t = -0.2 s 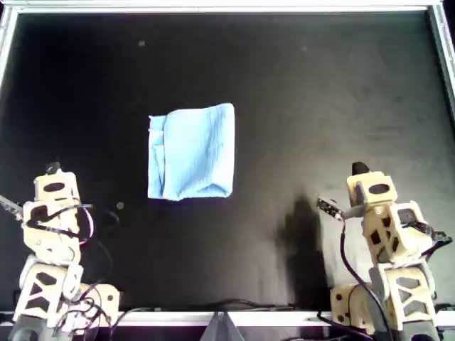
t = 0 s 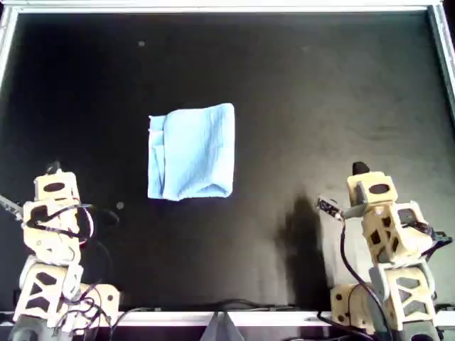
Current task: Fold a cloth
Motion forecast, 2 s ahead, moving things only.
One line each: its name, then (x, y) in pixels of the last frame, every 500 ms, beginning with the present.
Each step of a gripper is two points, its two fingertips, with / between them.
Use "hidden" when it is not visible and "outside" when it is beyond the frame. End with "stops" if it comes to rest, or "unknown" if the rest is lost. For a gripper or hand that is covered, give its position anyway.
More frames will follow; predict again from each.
right gripper: (359, 163)/(355, 164) (359, 163)/(354, 164) (357, 167)/(353, 168) (353, 181)/(349, 183) (350, 193)/(347, 195)

